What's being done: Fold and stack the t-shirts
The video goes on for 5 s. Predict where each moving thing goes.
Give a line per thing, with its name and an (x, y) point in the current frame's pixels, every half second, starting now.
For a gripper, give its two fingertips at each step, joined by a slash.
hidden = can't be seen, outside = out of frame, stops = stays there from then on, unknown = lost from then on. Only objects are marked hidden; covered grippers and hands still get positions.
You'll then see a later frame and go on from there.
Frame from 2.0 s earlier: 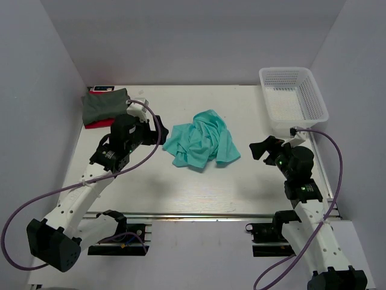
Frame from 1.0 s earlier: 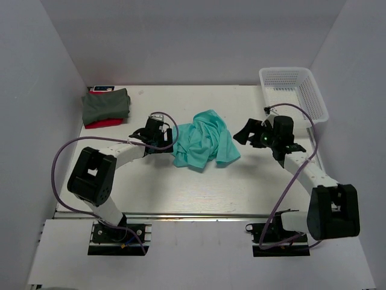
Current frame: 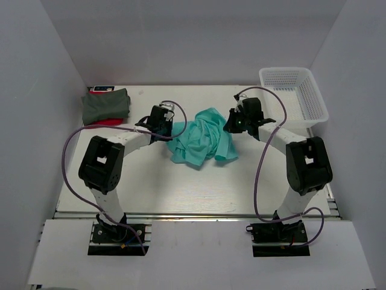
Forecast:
teal t-shirt: (202, 138) (201, 121) (209, 122) (217, 125) (216, 140) (204, 164) (198, 158) (197, 149) stops
robot's left gripper: (169, 137)/(169, 137) (147, 101)/(147, 101) (108, 94)/(108, 94) (81, 97)/(81, 97) (76, 101)/(76, 101) (132, 115)/(132, 115) (139, 124)/(139, 124) (128, 118)/(145, 113) (123, 142)/(142, 135) (129, 159)/(146, 152) (132, 162)/(147, 157)
robot's right gripper: (224, 128)/(224, 128) (244, 99)/(244, 99) (297, 94)/(297, 94) (335, 91)/(335, 91) (348, 98)/(348, 98) (267, 114)/(267, 114) (254, 113)/(254, 113) (244, 101)/(262, 101) (234, 117)/(252, 115) (217, 183)/(229, 178) (210, 204)/(224, 194)

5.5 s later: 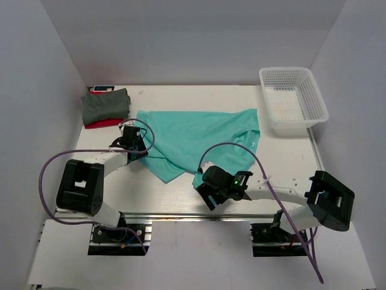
teal t-shirt: (197, 149) (197, 149) (197, 138) (198, 127) (205, 128) (201, 139) (200, 148) (199, 147) (202, 138) stops
robot's left gripper: (135, 156)/(144, 152) (139, 153)/(139, 153) (133, 134)/(133, 134) (117, 110)/(117, 110) (98, 93)/(98, 93) (83, 96)/(83, 96) (86, 99)/(86, 99) (118, 100)/(118, 100) (126, 103)/(126, 103) (136, 100)/(136, 100) (145, 96)/(145, 96)
robot's right gripper: (208, 204)/(221, 193) (215, 193)/(215, 193) (236, 137)/(236, 137) (274, 100)/(274, 100) (302, 80)/(302, 80) (317, 86)/(317, 86) (305, 87)/(305, 87) (274, 87)/(274, 87) (260, 83)/(260, 83) (255, 79)/(255, 79) (246, 78)/(246, 78)

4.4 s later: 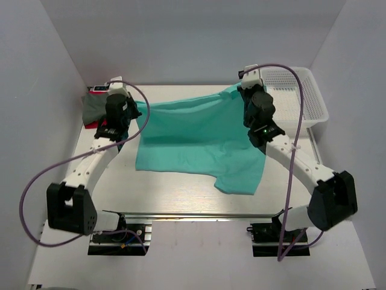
teal t-shirt: (203, 137) (203, 136) (203, 135) (204, 135) (204, 135) (204, 135) (204, 135) (205, 139) (205, 148) (203, 143) (202, 136)
robot's left gripper: (135, 103)/(135, 103) (142, 96)/(142, 96) (148, 96)/(148, 96) (143, 96)/(159, 92) (138, 136)/(156, 131) (127, 172)/(143, 162) (133, 174)/(142, 168) (139, 170)/(139, 170) (140, 178)/(140, 178) (142, 160)/(142, 160) (142, 137)/(142, 137)
robot's right gripper: (257, 80)/(257, 80) (248, 78)/(248, 78) (239, 79)/(239, 79) (227, 83)/(244, 78) (219, 141)/(234, 138) (235, 182)/(251, 185) (236, 183)/(250, 188) (244, 187)/(244, 187) (241, 198)/(241, 198) (239, 176)/(239, 176) (248, 154)/(248, 154)

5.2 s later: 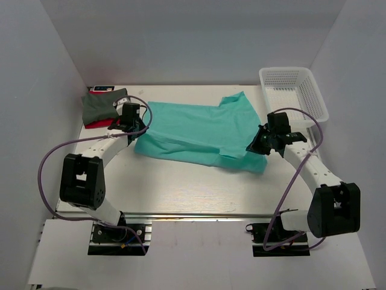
teal t-shirt: (202, 133) (201, 130) (201, 129) (201, 129) (199, 140) (195, 162) stops
robot's left gripper: (142, 129)/(142, 129) (145, 122)/(145, 122) (137, 118)/(152, 110) (144, 134)/(160, 128) (139, 152)/(155, 144) (129, 179)/(146, 168) (127, 158)/(144, 148) (121, 142)/(137, 133) (122, 140)/(135, 133) (131, 134)/(131, 134) (130, 136)/(130, 136)
robot's right gripper: (248, 149)/(248, 149) (245, 136)/(246, 137) (235, 119)/(248, 127) (227, 148)/(242, 152) (228, 158)/(243, 163) (230, 181)/(245, 184) (218, 150)/(233, 154) (214, 108)/(229, 111) (217, 112)/(232, 114) (222, 114)/(227, 114) (231, 119)/(231, 119)

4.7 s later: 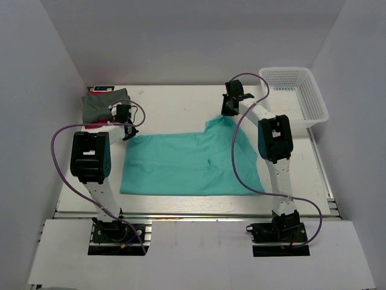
teal t-shirt: (195, 162) (195, 162) (193, 168) (193, 171) (192, 173) (196, 173) (196, 173) (194, 172) (189, 163) (192, 151) (200, 143)
robot's left gripper: (131, 135)/(131, 135) (129, 135)/(129, 135) (125, 143)/(125, 143) (122, 148)/(122, 148) (123, 162)/(123, 162) (114, 169)/(129, 156) (131, 159)/(146, 149) (132, 163)/(147, 154) (131, 170)/(147, 161) (155, 176)/(169, 171) (178, 183)/(194, 183)
robot's right gripper: (225, 115)/(225, 115) (235, 118)/(235, 118) (242, 135)/(242, 135) (247, 149)/(247, 149) (245, 177)/(245, 177) (237, 175)/(254, 179) (213, 170)/(227, 170) (205, 179)/(217, 180) (207, 163)/(220, 165) (204, 132)/(215, 133) (208, 119)/(218, 117)

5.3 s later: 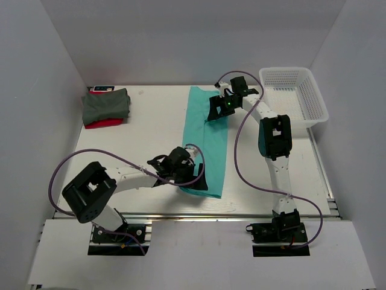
teal t-shirt: (206, 143) (210, 146) (209, 146) (209, 146) (209, 146) (209, 146) (209, 145) (209, 132) (209, 124) (209, 121) (210, 120)
robot's left gripper: (191, 187)/(207, 190) (201, 193)/(217, 200) (188, 183)/(206, 190) (169, 189)/(188, 192) (178, 191)/(192, 194) (186, 195)/(191, 196) (193, 190)/(193, 190) (193, 162)/(193, 162) (194, 133)/(194, 133) (191, 123)/(191, 123) (192, 118)/(192, 118)
robot's right gripper: (209, 120)/(219, 116) (210, 119)/(222, 117) (220, 109)/(235, 107) (229, 167)/(244, 168) (221, 197)/(232, 200) (226, 201)/(227, 201) (224, 191)/(224, 191) (224, 161)/(224, 161) (227, 134)/(227, 134) (227, 122)/(227, 122) (226, 115)/(226, 115)

